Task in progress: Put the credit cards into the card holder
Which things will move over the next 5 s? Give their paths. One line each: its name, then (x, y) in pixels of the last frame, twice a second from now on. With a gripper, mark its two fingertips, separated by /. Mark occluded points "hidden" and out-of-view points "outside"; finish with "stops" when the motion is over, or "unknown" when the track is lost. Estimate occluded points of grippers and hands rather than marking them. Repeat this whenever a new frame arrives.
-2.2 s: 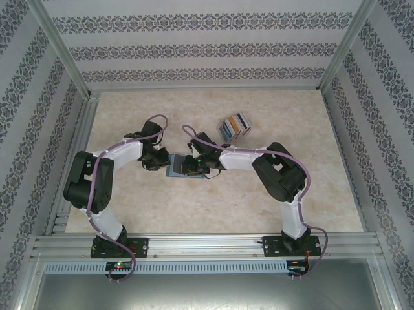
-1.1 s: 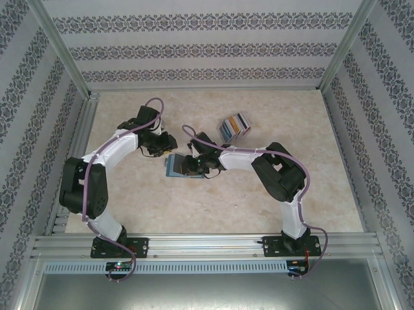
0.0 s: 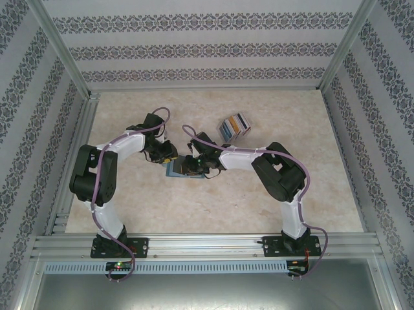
robot's left gripper: (171, 160)/(176, 158) (173, 161)/(178, 159) (178, 158)/(178, 158) (176, 158)/(178, 157) (181, 157)/(185, 156) (187, 156)/(191, 155) (188, 154)/(193, 153) (194, 140)/(199, 137) (205, 130)/(210, 127) (213, 130)/(218, 127) (218, 132)/(223, 130)
robot's right gripper: (184, 171)/(186, 171) (184, 171)/(186, 171) (185, 170)/(190, 170) (205, 165)/(209, 166) (200, 167)/(204, 168) (201, 167)/(205, 168) (219, 151)/(223, 152) (241, 122)/(246, 123) (246, 118)/(253, 120) (242, 117)/(250, 120) (238, 118)/(246, 120)

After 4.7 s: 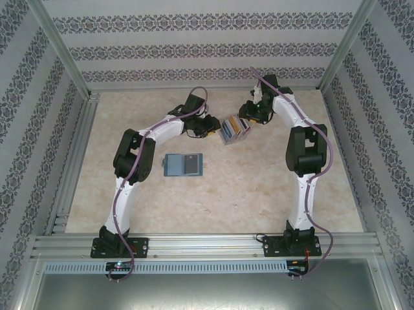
blue credit card: (243, 121) (243, 121) hidden hidden hidden (244, 121) (247, 121) (248, 125) (245, 135) (237, 146) (227, 143)
robot's left gripper: (215, 132)/(220, 129) (219, 133)/(224, 130) (221, 136)/(226, 133) (221, 136)/(226, 133) (221, 136)/(226, 133) (221, 136)/(226, 134) (219, 140)/(224, 137) (218, 140)/(223, 137) (220, 140)/(224, 137) (216, 147)/(220, 145) (214, 145)/(218, 142)
robot's right gripper: (241, 117)/(249, 120) (237, 119)/(244, 121) (236, 122)/(244, 124) (236, 120)/(243, 122) (237, 120)/(243, 121) (243, 118)/(245, 119) (248, 116)/(249, 117) (252, 120)/(253, 121) (248, 136)/(249, 136) (240, 146)/(241, 147) (231, 144)/(232, 145)

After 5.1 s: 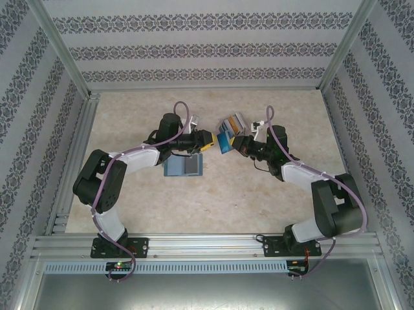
blue credit card: (225, 142) (220, 138) (217, 138) (213, 138) (203, 144) (192, 150) (185, 156) (180, 161) stops
robot's left gripper: (213, 143)/(216, 140) (210, 141)/(213, 137) (209, 140)/(212, 137) (209, 139)/(210, 137) (207, 139)/(207, 138) (196, 150)/(196, 150) (178, 159)/(178, 159) (175, 167)/(176, 167) (178, 166)/(178, 166) (176, 160)/(176, 160) (177, 162)/(177, 162)
robot's right gripper: (230, 142)/(230, 142) (224, 138)/(225, 138) (221, 138)/(221, 138) (217, 138)/(218, 139) (215, 140)/(215, 142) (207, 150)/(210, 154) (206, 167)/(210, 171) (202, 178)/(208, 181) (201, 177)/(207, 180) stops

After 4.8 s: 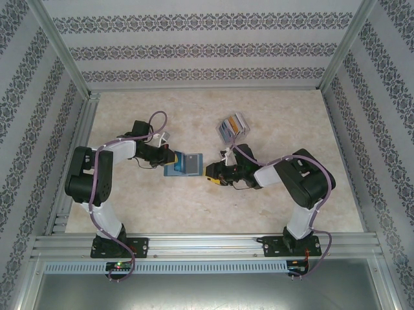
blue credit card: (178, 162) (179, 163) (179, 163) (179, 164) (180, 165) (181, 165) (183, 165) (186, 165) (187, 165) (184, 165) (181, 165)
robot's left gripper: (177, 161)/(177, 161) (178, 161)/(178, 161) (179, 161)/(179, 161) (179, 163)/(179, 163) (179, 165)/(179, 164) (179, 165)/(180, 165) (183, 166)/(183, 166) (186, 165)/(186, 165) (186, 165)/(189, 164) (181, 164)/(186, 162) (176, 165)/(182, 163)
robot's right gripper: (203, 174)/(208, 178) (203, 174)/(208, 178) (203, 174)/(208, 178) (203, 174)/(208, 178) (203, 174)/(208, 178) (203, 174)/(208, 178) (203, 174)/(208, 178) (203, 171)/(209, 175) (210, 165)/(214, 167) stops

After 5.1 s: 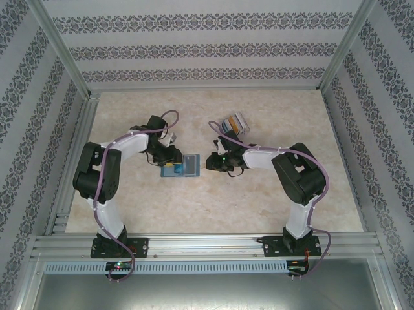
robot's left gripper: (175, 164)/(181, 163) (172, 164)/(179, 163) (174, 163)/(176, 163) (174, 165)/(175, 165) (178, 165)/(179, 165) (185, 166)/(186, 166) (180, 157)/(181, 157) (166, 166)/(166, 166) (165, 166)/(166, 166) (165, 166)/(165, 165) (167, 161)/(168, 160)
robot's right gripper: (208, 166)/(212, 167) (208, 166)/(211, 167) (207, 167)/(211, 167) (202, 168)/(206, 168) (200, 168)/(204, 168) (200, 168)/(204, 168) (201, 163)/(205, 163) (178, 162)/(181, 162) (176, 166)/(180, 166) (187, 163)/(191, 163) (198, 147)/(202, 147)

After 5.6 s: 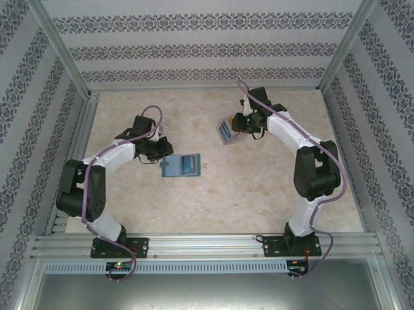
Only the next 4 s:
robot's right gripper: (234, 127)/(239, 128) (240, 121)/(246, 122) (239, 118)/(244, 119) (240, 119)/(245, 120) (238, 119)/(245, 120) stops

